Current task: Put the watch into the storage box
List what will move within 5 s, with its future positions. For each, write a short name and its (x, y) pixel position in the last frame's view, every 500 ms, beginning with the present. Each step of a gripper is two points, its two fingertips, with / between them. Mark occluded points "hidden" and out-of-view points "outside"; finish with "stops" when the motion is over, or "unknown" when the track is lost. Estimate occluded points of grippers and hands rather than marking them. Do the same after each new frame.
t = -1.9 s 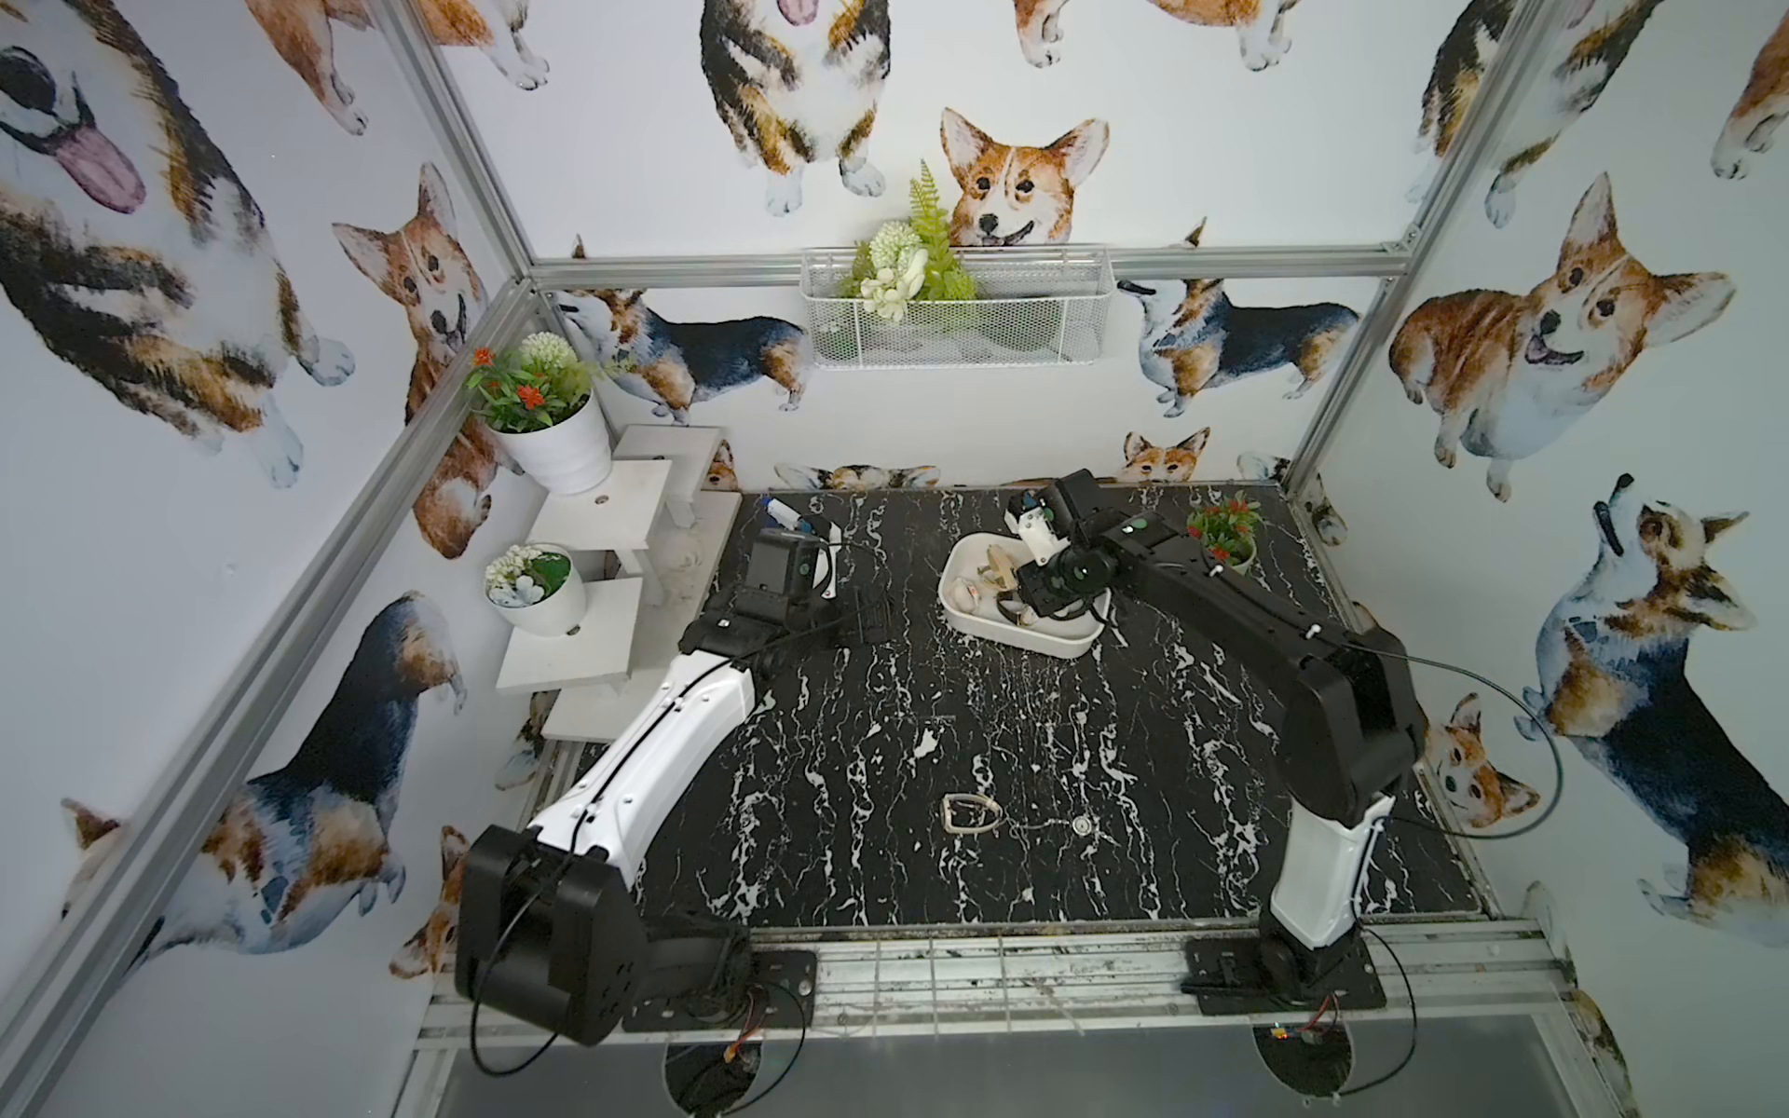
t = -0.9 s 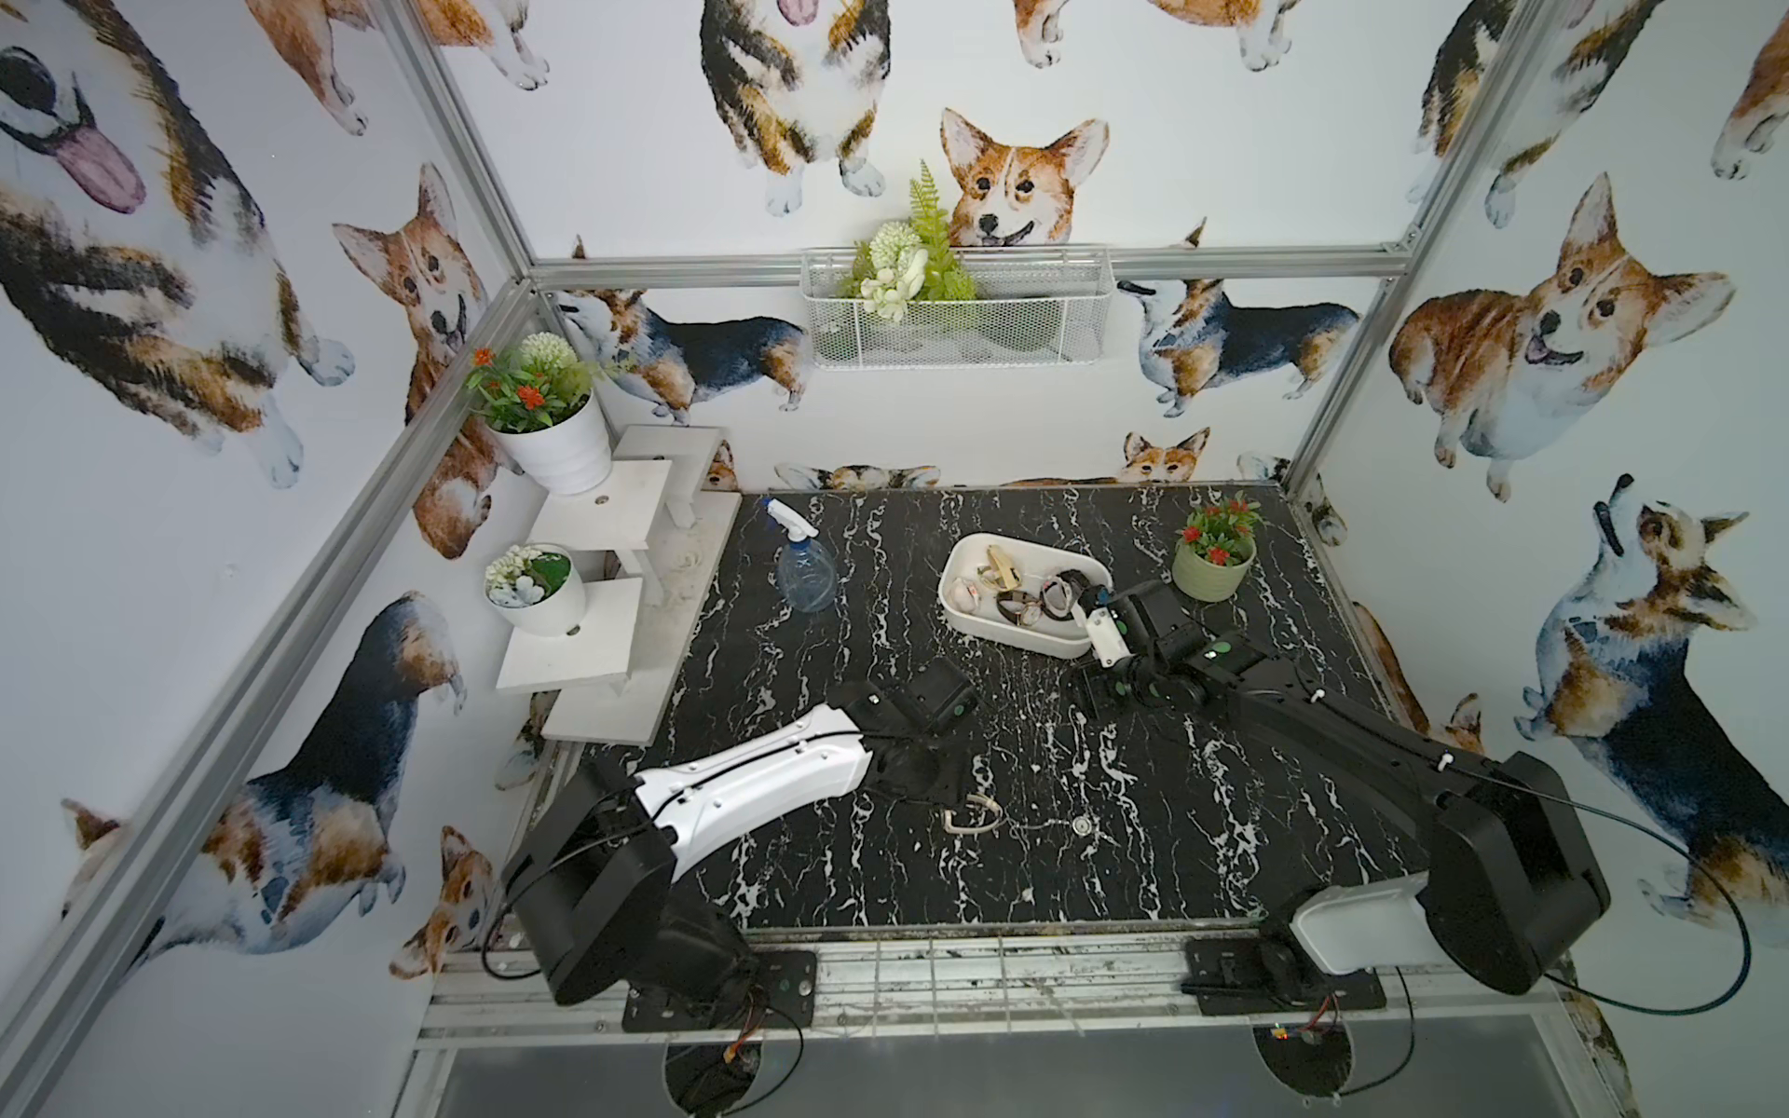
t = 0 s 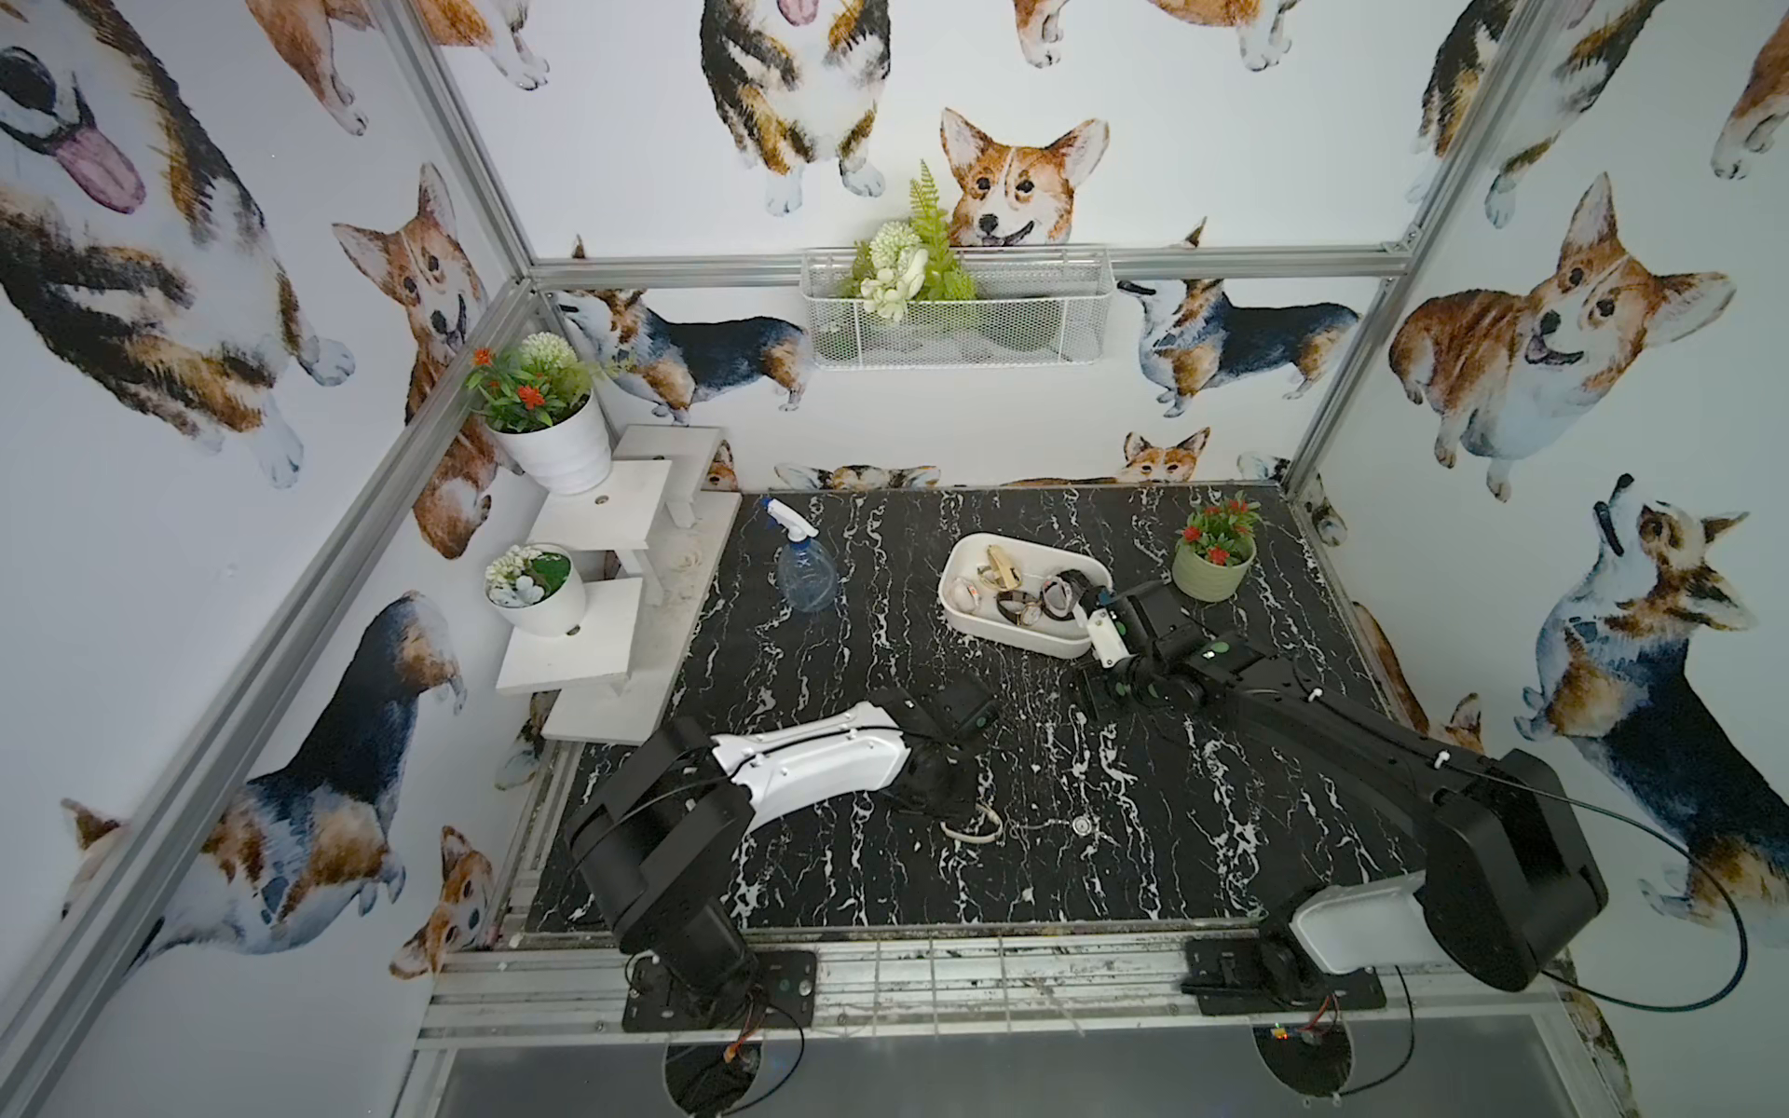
beige watch: (973, 822) (984, 749) hidden hidden hidden (976, 595) stops
left gripper: (953, 825)/(967, 811) (967, 755)/(981, 743) (1001, 601)/(1003, 587) (1003, 601)/(1006, 586) (996, 605)/(1001, 587) (998, 584)/(1003, 562) (960, 664)/(964, 635) (942, 720)/(947, 689) (933, 736)/(939, 706) stops
right gripper: (1090, 716)/(1076, 685) (1101, 716)/(1090, 685) (1107, 724)/(1099, 693) (1107, 731)/(1099, 701) (1104, 742)/(1094, 711) (1096, 763)/(1082, 732) (1091, 820)/(1069, 790) (1084, 844)/(1061, 813) stops

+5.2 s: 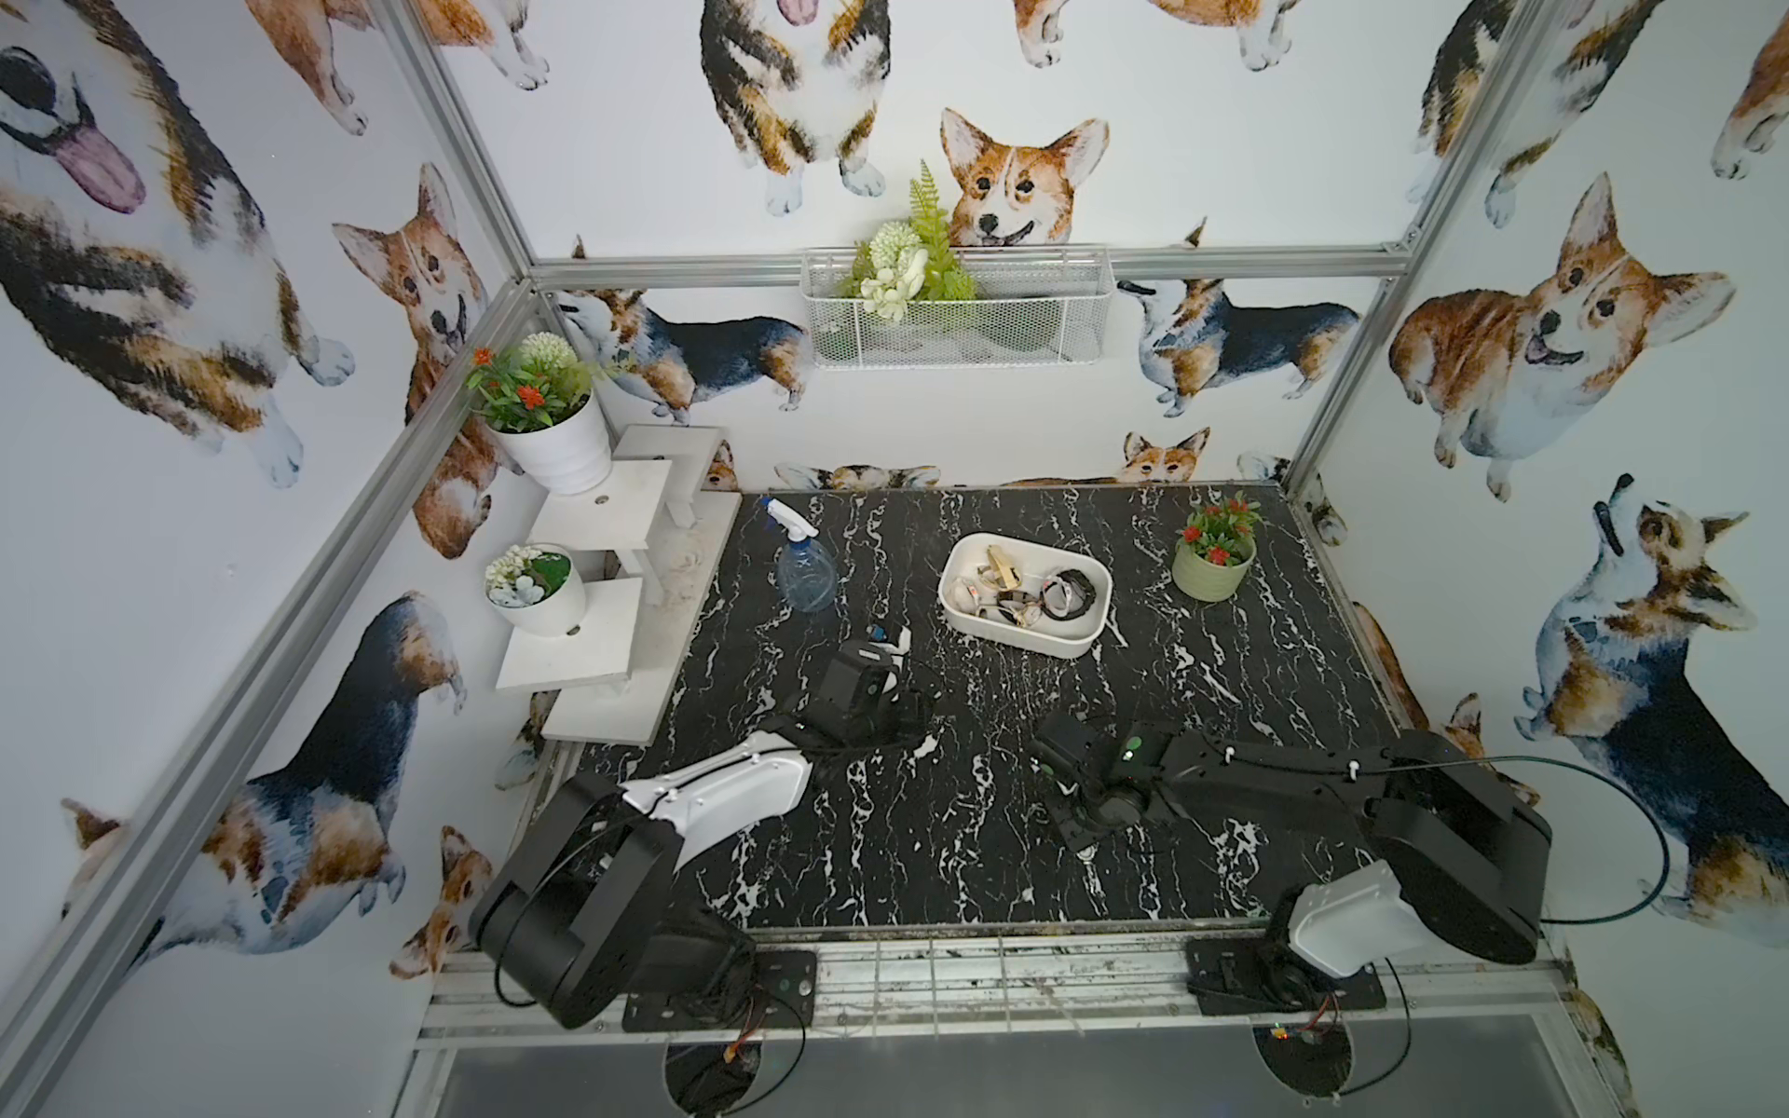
left gripper: (931, 738)/(936, 707) (926, 746)/(931, 714) (907, 772)/(912, 738) (894, 786)/(900, 752) (897, 780)/(903, 747) (897, 776)/(903, 742) (897, 773)/(903, 740) (903, 762)/(907, 729) (887, 732)/(889, 699) (827, 690)/(825, 659) (792, 682)/(790, 652)
right gripper: (1071, 844)/(1059, 827) (1071, 843)/(1059, 826) (1064, 806)/(1053, 789) (1050, 709)/(1041, 692) (1025, 610)/(1019, 594) (1002, 596)/(994, 582) (1000, 610)/(988, 591) (1000, 609)/(983, 584) (1046, 618)/(1034, 592) (1154, 662)/(1151, 632) (1184, 684)/(1185, 653)

